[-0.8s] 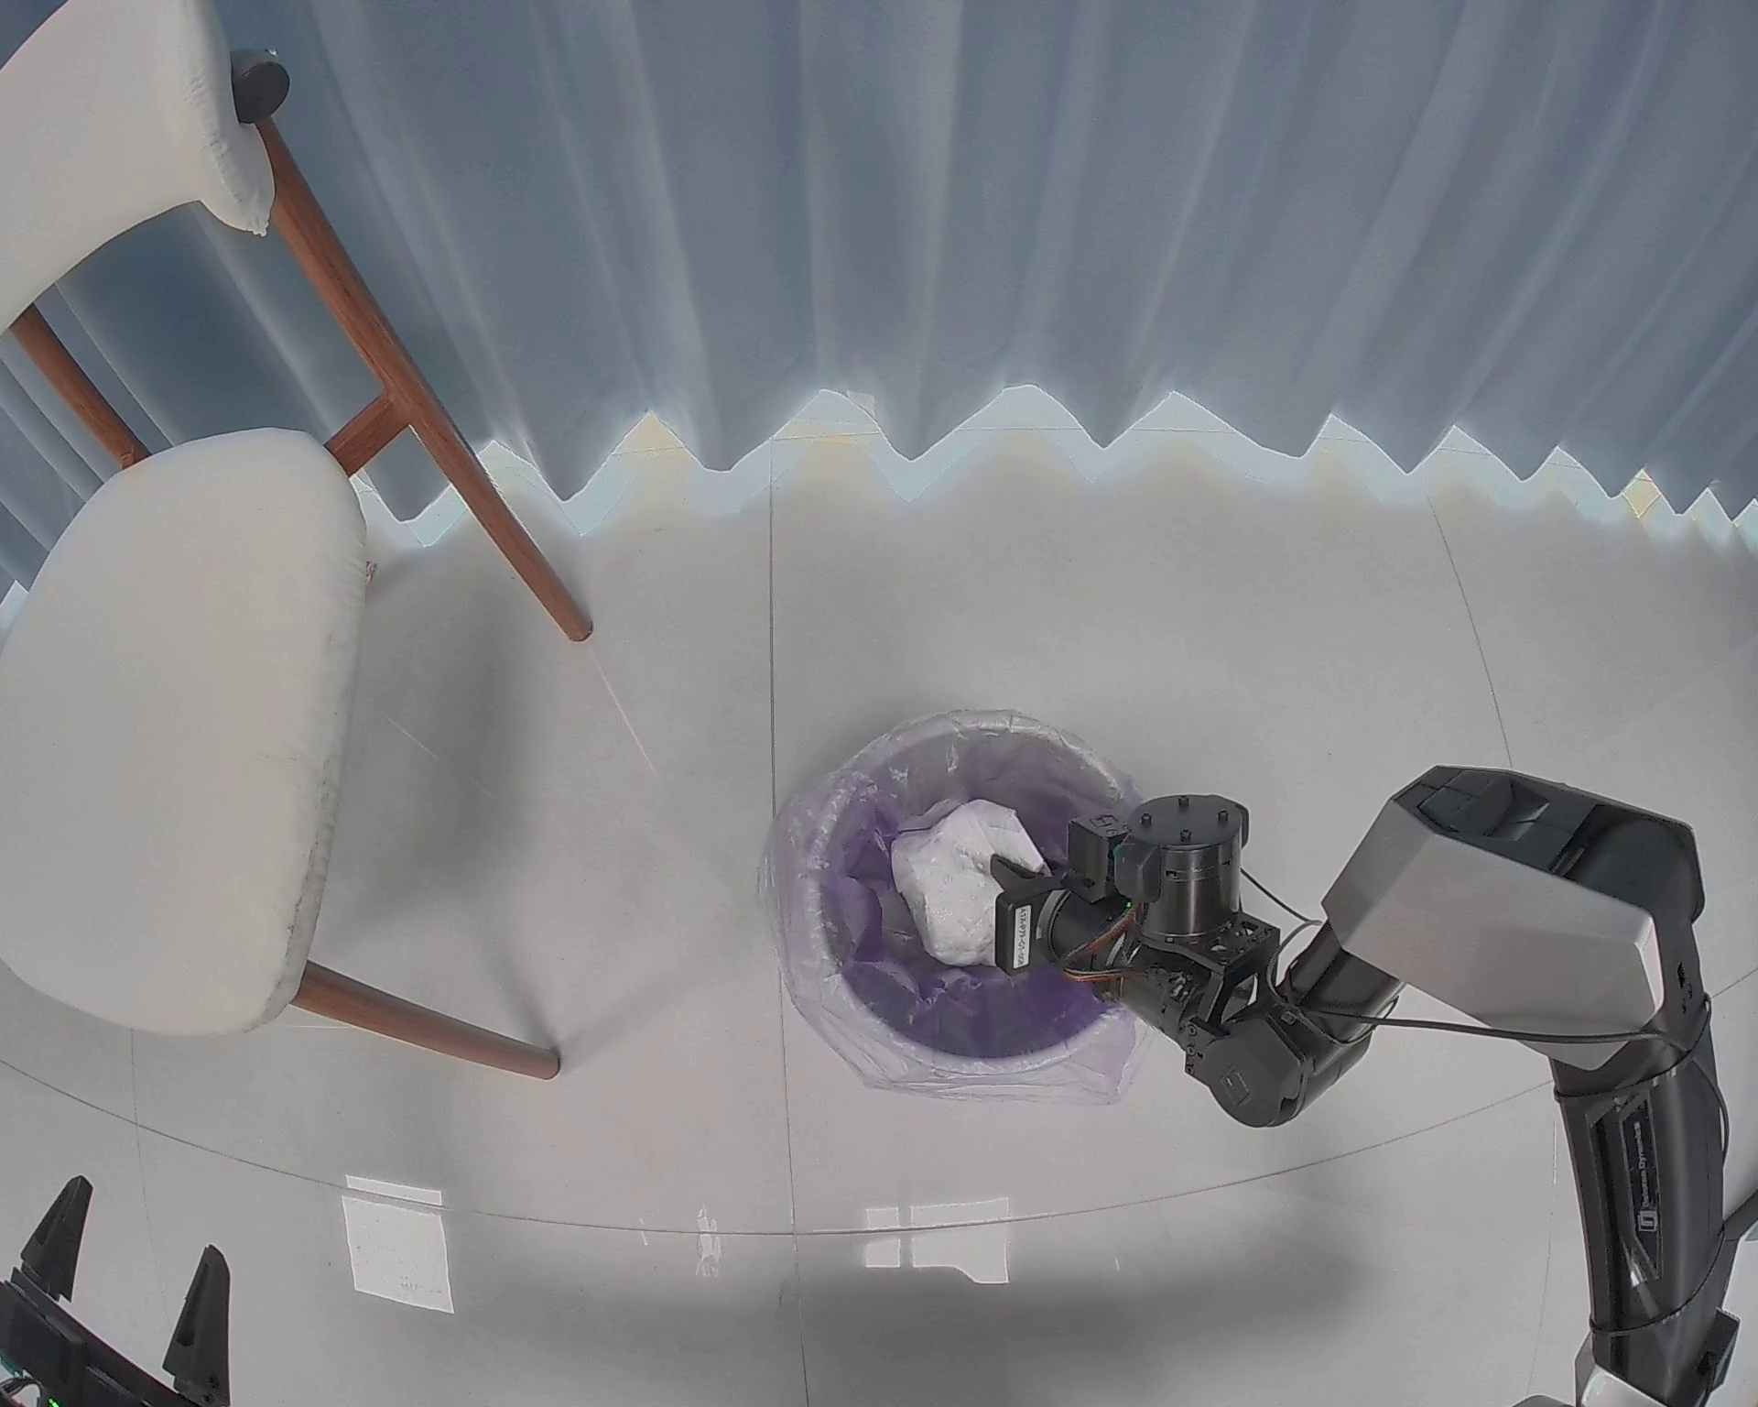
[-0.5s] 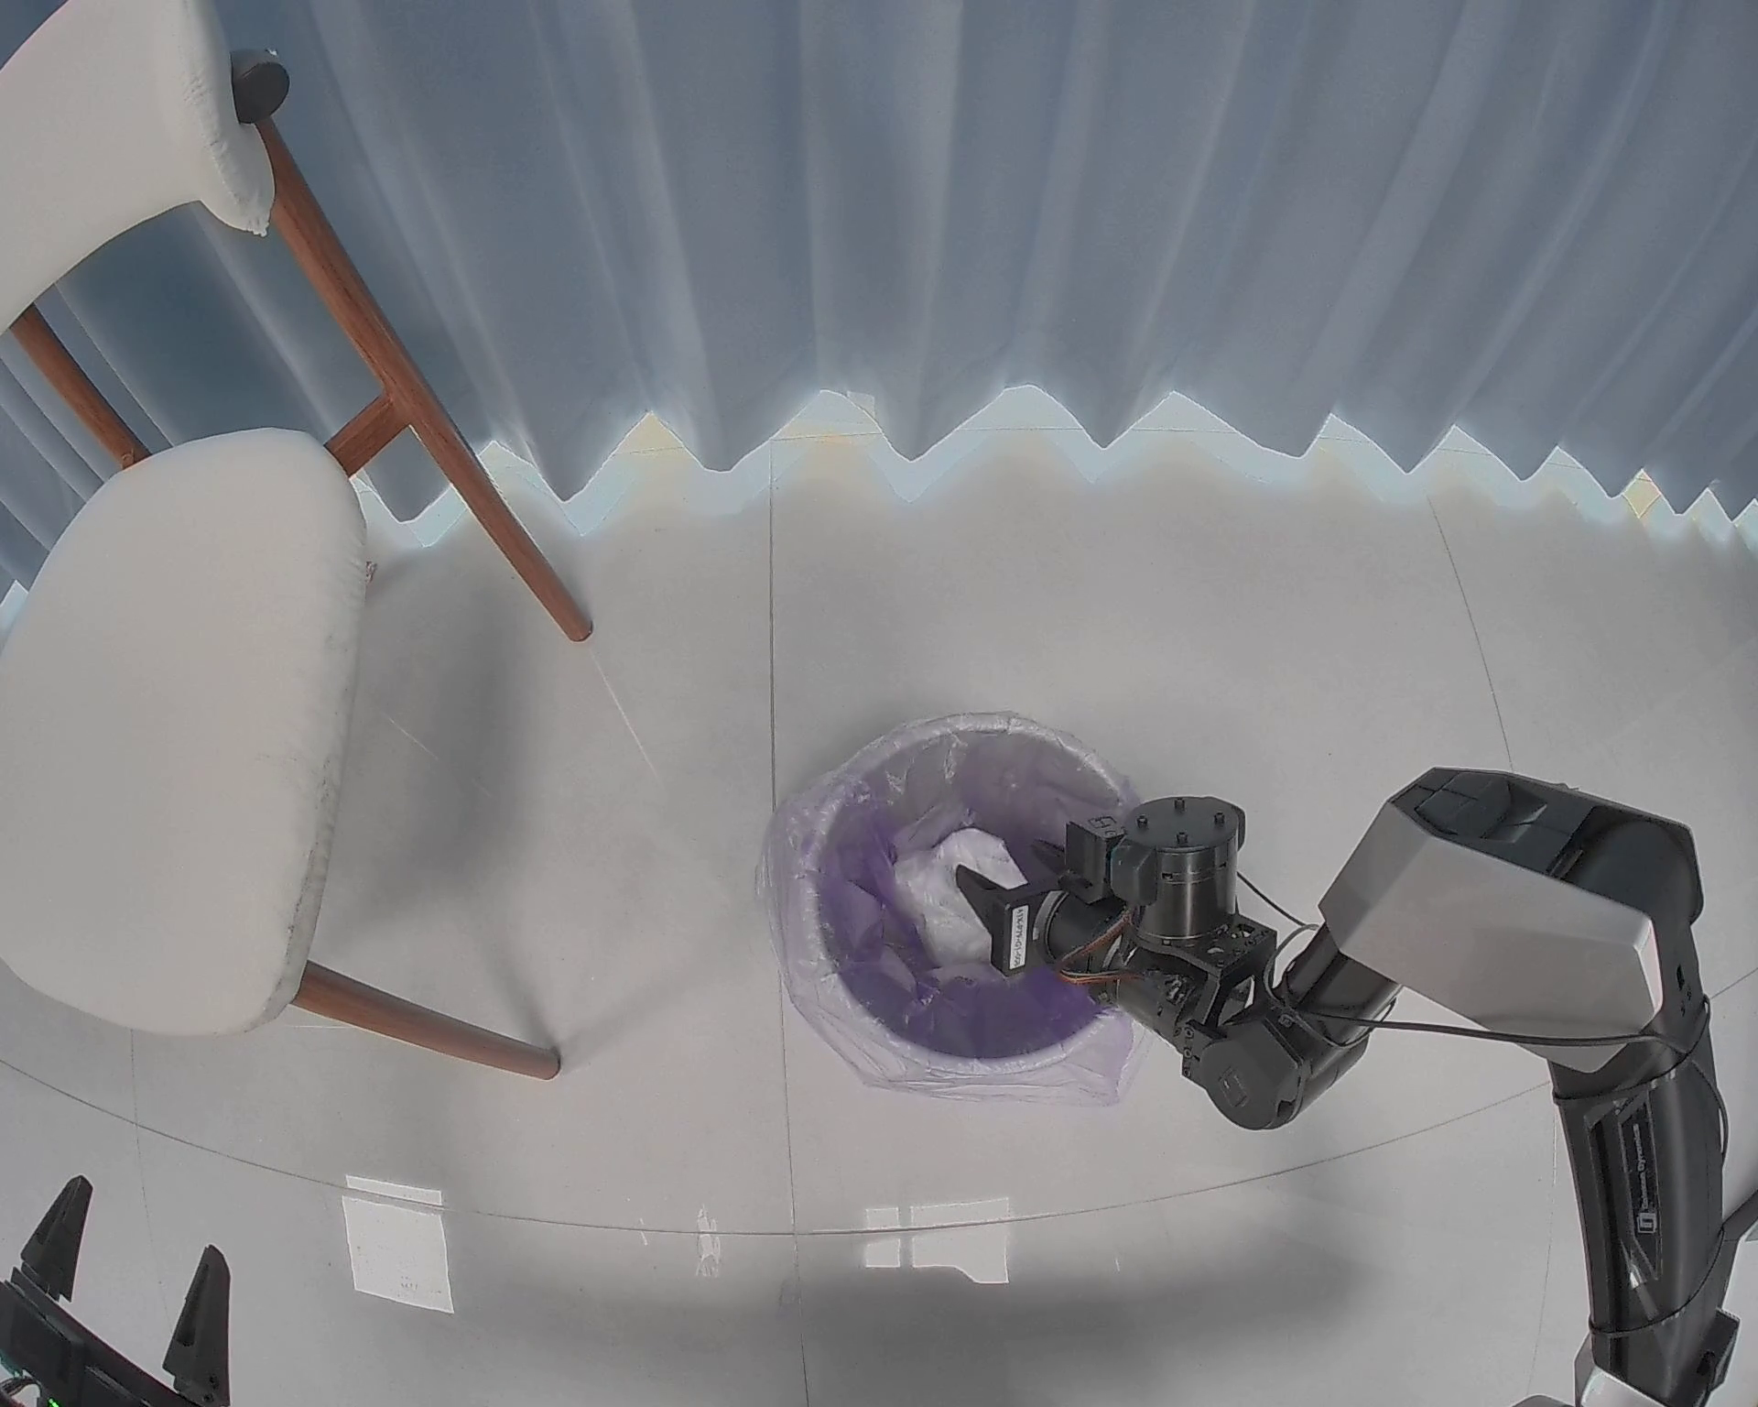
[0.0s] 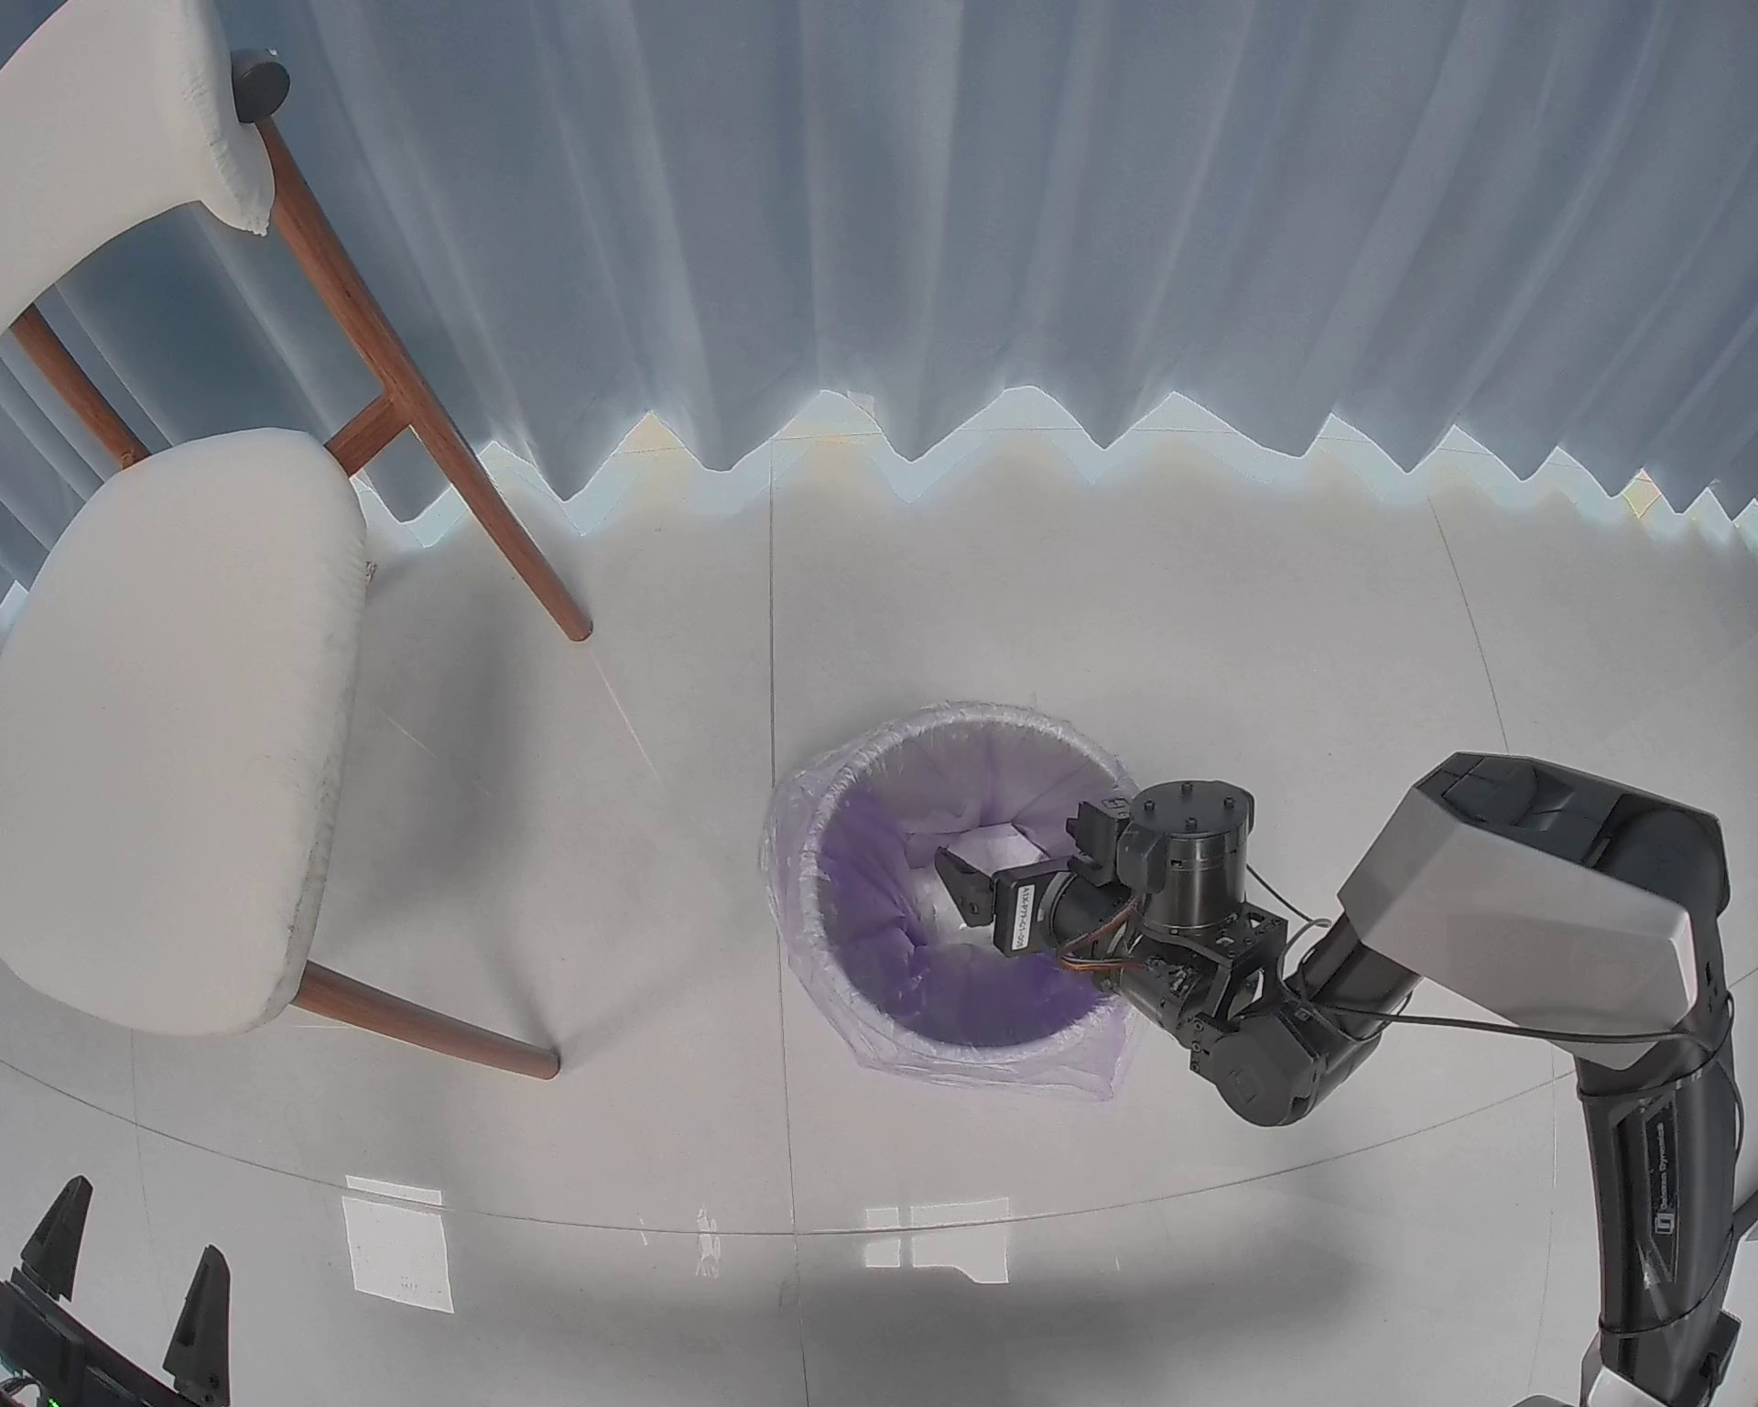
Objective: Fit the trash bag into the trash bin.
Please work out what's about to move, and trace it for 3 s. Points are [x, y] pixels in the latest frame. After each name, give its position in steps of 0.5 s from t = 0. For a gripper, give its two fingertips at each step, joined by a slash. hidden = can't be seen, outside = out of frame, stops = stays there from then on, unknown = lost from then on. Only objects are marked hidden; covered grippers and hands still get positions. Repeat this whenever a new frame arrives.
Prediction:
robot's right gripper: [950, 859]/[1074, 834] [999, 793]/[1134, 775] [1136, 746]/[1273, 735] [1364, 729]/[1483, 733] [1543, 732]/[1646, 748] [1638, 838]/[1728, 849] [1675, 955]/outside

